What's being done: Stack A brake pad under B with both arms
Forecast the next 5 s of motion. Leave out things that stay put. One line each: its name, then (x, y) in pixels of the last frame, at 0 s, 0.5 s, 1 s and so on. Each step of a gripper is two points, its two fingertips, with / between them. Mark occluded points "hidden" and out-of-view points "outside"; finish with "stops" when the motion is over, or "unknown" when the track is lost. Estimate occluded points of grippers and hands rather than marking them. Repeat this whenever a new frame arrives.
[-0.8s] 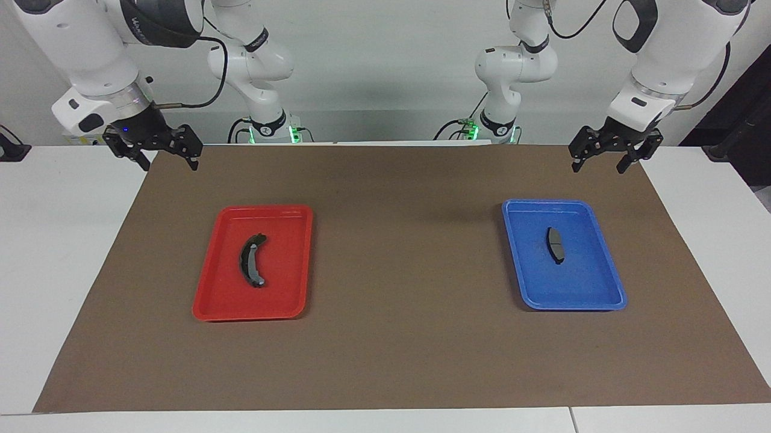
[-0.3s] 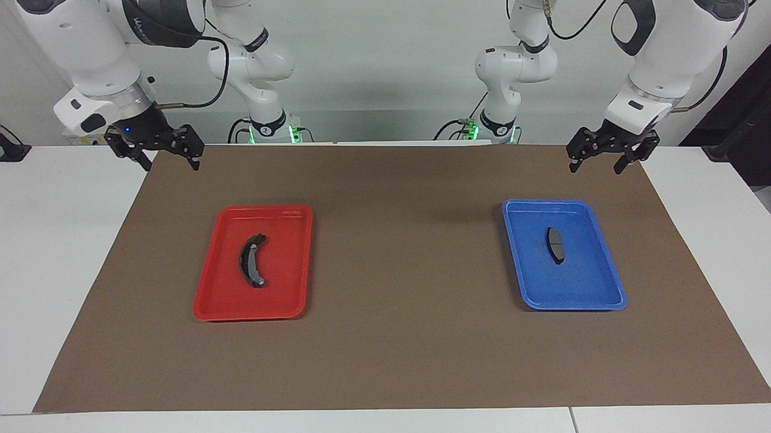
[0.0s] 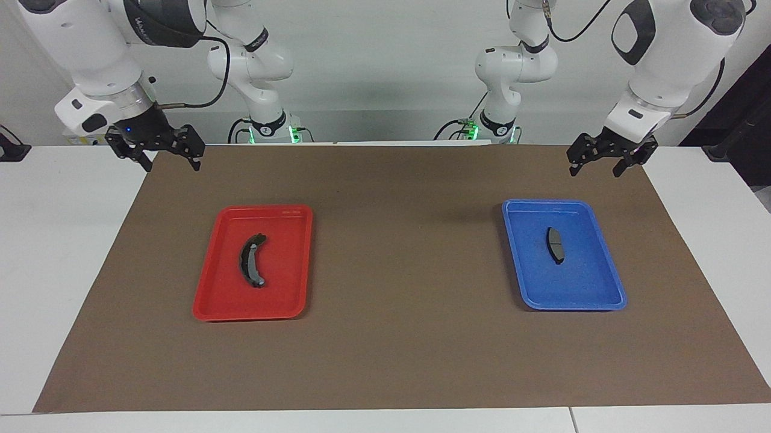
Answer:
small dark brake pad: (555, 245) (555, 245) (555, 245) (555, 245) (557, 246) (561, 248) (527, 248) (428, 237) (387, 248) (377, 250) (376, 250)
robot's left gripper: (576, 172)/(617, 172) (566, 214)/(602, 214) (547, 240)/(580, 240) (539, 241)/(569, 242) (548, 243)/(561, 243) (559, 243)/(573, 243) (516, 243)/(531, 243) (418, 234)/(432, 234) (380, 248)/(393, 248) (368, 250)/(382, 249) (366, 249)/(385, 249)
robot's right gripper: (151, 168)/(195, 167) (161, 184)/(205, 184) (198, 230)/(237, 229) (224, 244)/(259, 243) (228, 248)/(263, 247) (233, 257)/(266, 255) (235, 258)/(264, 257) (235, 259)/(261, 257) (233, 260)/(256, 258) (237, 260)/(255, 258) (235, 257)/(250, 256)

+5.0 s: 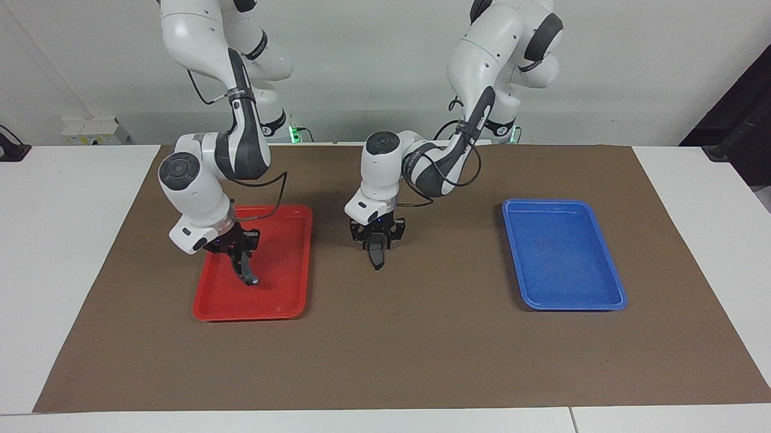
long curved brake pad: (245, 257) (261, 252) (305, 244) (360, 242) (374, 249) stops
robot's left gripper: (365, 249)/(386, 248) (382, 252)/(416, 247) (457, 212)/(496, 209) (554, 183)/(596, 182) stops
robot's right gripper: (234, 256)/(249, 255) (239, 249)/(255, 246) (294, 238)/(310, 237) (356, 238)/(371, 237) (361, 249)/(375, 248) (361, 248)/(375, 247) (361, 247)/(375, 246) (354, 243)/(383, 242) (292, 225)/(329, 226) (205, 188)/(246, 189) (154, 167)/(197, 168)

